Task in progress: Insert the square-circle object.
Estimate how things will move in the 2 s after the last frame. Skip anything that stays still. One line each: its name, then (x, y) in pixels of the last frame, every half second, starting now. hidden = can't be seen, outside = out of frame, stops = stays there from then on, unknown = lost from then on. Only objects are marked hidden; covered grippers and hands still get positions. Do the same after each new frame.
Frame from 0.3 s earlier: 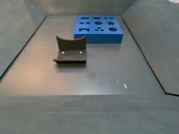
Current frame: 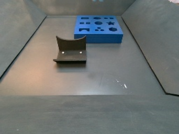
light blue square-circle peg: (98, 1) (104, 2) (110, 4) (110, 8) (110, 11)

